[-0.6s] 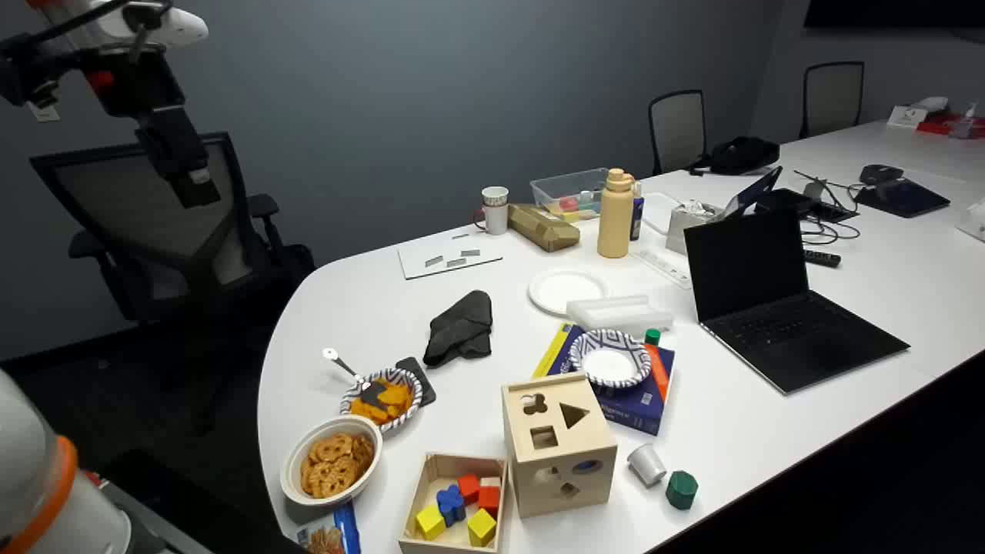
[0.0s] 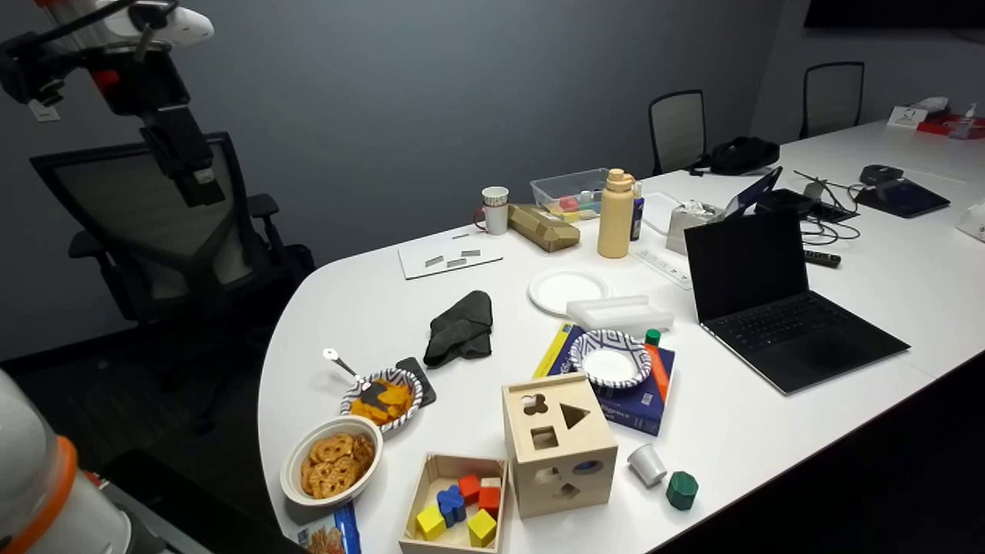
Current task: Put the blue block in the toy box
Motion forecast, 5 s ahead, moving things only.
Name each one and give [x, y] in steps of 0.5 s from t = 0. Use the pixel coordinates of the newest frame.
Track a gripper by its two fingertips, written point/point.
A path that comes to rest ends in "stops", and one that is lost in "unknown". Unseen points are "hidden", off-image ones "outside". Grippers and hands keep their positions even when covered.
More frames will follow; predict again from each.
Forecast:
gripper: [219, 201]/[202, 204] [311, 221]/[297, 207] [400, 327]/[389, 288] [436, 416]/[424, 368] [430, 477]/[417, 424] [427, 490]/[413, 436] [427, 503]/[412, 448] [445, 519]/[427, 465] [460, 532]/[443, 479] [453, 528]/[444, 502] [454, 521]/[446, 495]

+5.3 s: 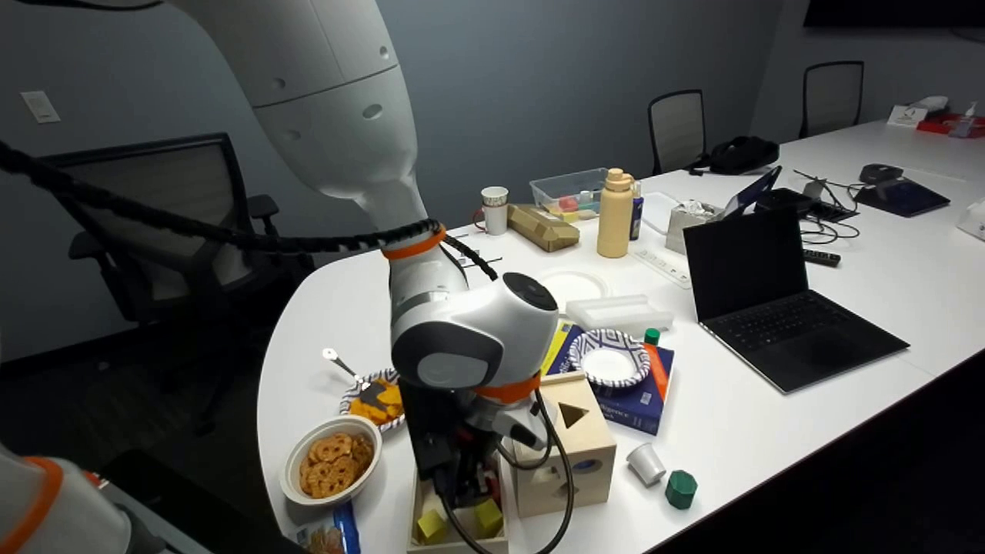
blue block: [451, 486] [454, 434] [463, 377] [484, 352] [497, 363] [510, 374] [523, 383] [526, 389] [527, 391] [530, 391] [533, 407]
gripper: [454, 505]/[446, 479] [458, 465]/[451, 439] [463, 391]/[457, 368] [488, 361]/[484, 339] [494, 379]/[491, 357] [507, 390]/[505, 368] [521, 399]/[520, 377] [522, 407]/[521, 384] [522, 408]/[521, 386] [527, 407]/[525, 385] [528, 414]/[526, 392]

